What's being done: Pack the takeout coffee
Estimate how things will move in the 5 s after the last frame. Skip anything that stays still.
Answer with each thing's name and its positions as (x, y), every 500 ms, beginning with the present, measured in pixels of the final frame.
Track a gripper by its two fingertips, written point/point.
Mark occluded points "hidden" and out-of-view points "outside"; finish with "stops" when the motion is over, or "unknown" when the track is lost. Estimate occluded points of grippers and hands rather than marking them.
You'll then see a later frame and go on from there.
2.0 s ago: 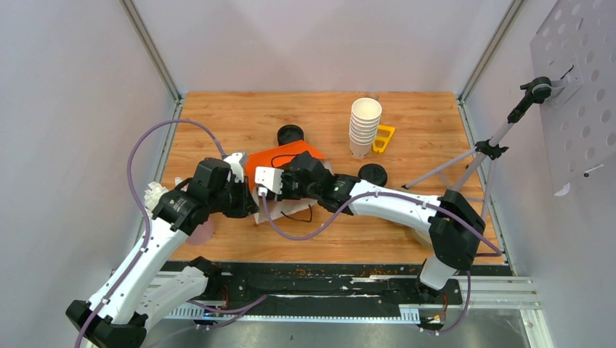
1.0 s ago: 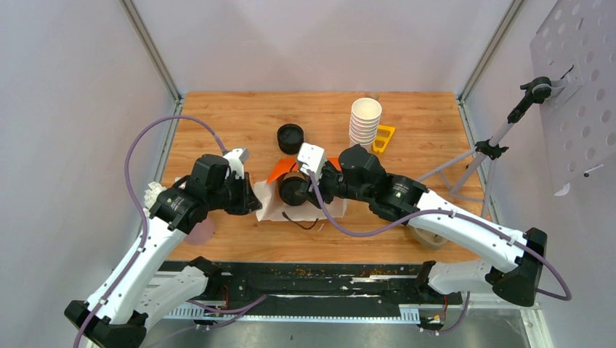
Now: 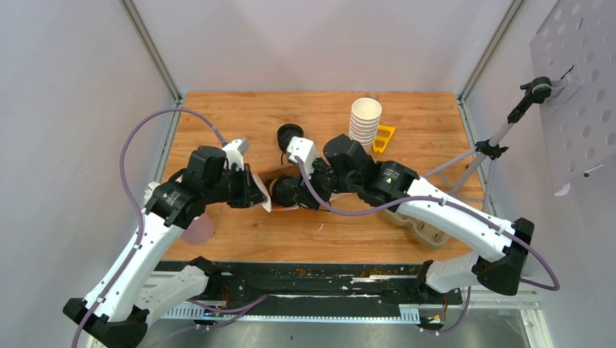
robot's right gripper: (295, 198)/(302, 182) (286, 191)/(290, 183) (281, 190)/(283, 185) (280, 188)/(282, 183) (282, 187)/(283, 182) (277, 181)/(278, 177) (282, 180)/(282, 176) (285, 184)/(286, 180) (279, 188)/(280, 184) stops

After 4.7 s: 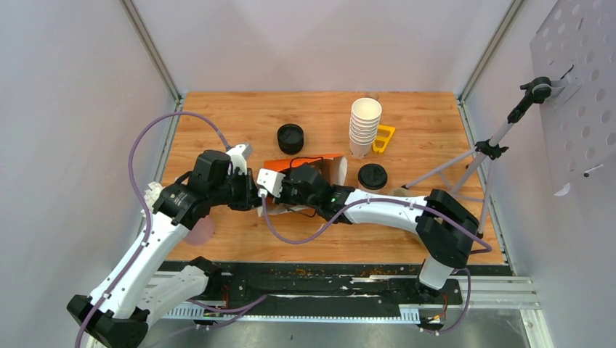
orange paper bag: (302, 185) (302, 185) (302, 185) (301, 187) (301, 189) (299, 192) (298, 194) (295, 201) (294, 204) (292, 201) (293, 199)
brown cardboard cup carrier: (302, 179) (302, 179) (302, 180) hidden hidden hidden hidden hidden hidden hidden (300, 192)
robot's right gripper: (276, 186)/(277, 182) (275, 186)/(277, 182) (278, 191)/(280, 183) (282, 197)/(285, 186) (280, 201)/(282, 189) (287, 213)/(289, 201) (293, 222)/(293, 211) (295, 235)/(295, 225) (302, 246)/(301, 233) (306, 260)/(304, 245) (304, 255)/(302, 237)

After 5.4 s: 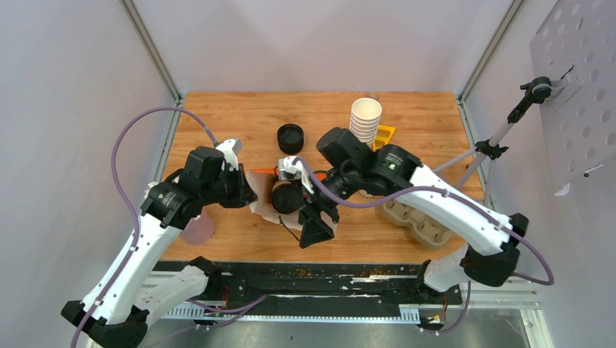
coffee cup with black lid: (372, 182) (372, 182) (372, 182) (372, 182) (372, 182) (372, 182) (372, 182) (372, 182) (372, 182) (375, 184) (352, 191)
robot's right gripper: (301, 244)/(299, 222) (316, 178)/(333, 152) (350, 160)/(380, 147) (359, 178)/(386, 169) (362, 181)/(387, 172) (361, 179)/(387, 169) (360, 177)/(383, 168) (361, 177)/(385, 168) (362, 177)/(383, 169) (368, 179)/(389, 171) (363, 169)/(386, 153)

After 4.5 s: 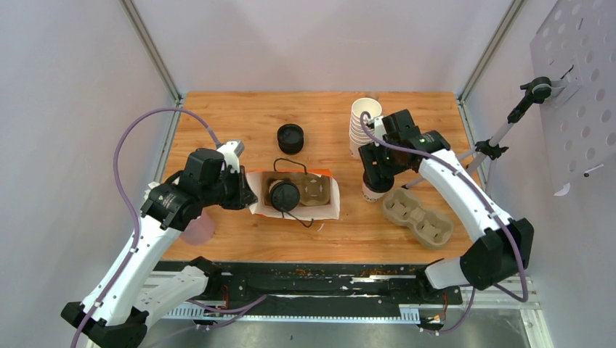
coffee cup with black lid: (375, 185) (351, 191) (326, 198) (307, 201) (306, 208) hidden hidden hidden hidden hidden hidden
robot's right gripper: (368, 179)/(389, 170) (363, 170)/(386, 154) (334, 204)/(352, 181) (306, 212)/(316, 184) (295, 220)/(301, 191) (297, 222)/(302, 194) (298, 222)/(300, 194) (292, 221)/(295, 194) (286, 221)/(289, 194) (283, 221)/(287, 194) (300, 211)/(305, 184)

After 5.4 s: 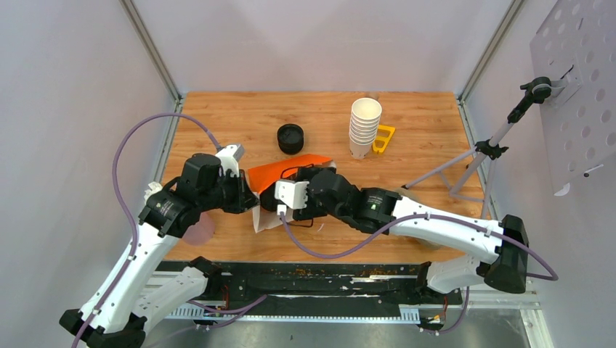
robot's right gripper: (308, 198)/(312, 172) (306, 207)/(302, 182) (306, 204)/(300, 180) (309, 198)/(302, 174) (310, 195)/(303, 172) (311, 202)/(304, 180) (310, 200)/(304, 178) stops

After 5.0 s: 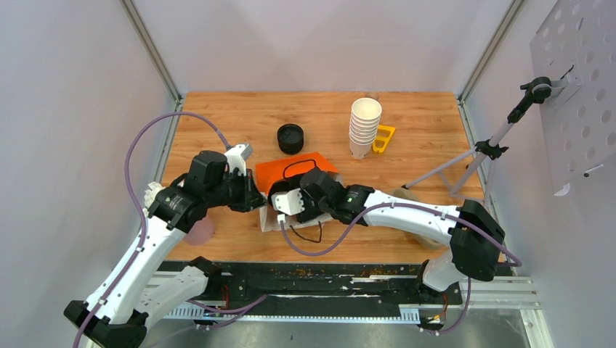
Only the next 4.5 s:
robot's left gripper: (266, 201)/(266, 201) (267, 202)/(267, 202) (267, 203)/(267, 203) (267, 203)/(267, 203) (267, 204)/(267, 204) (267, 200)/(267, 200) (268, 199)/(268, 199) (269, 198)/(269, 198) (272, 195)/(272, 195) (272, 190)/(272, 190)
robot's right gripper: (312, 198)/(307, 175) (311, 198)/(308, 176) (310, 197)/(308, 175) (310, 197)/(308, 175) (310, 198)/(309, 174) (317, 204)/(314, 176) (319, 206)/(316, 177) (321, 209)/(319, 180) (320, 208)/(319, 179) (311, 201)/(311, 176)

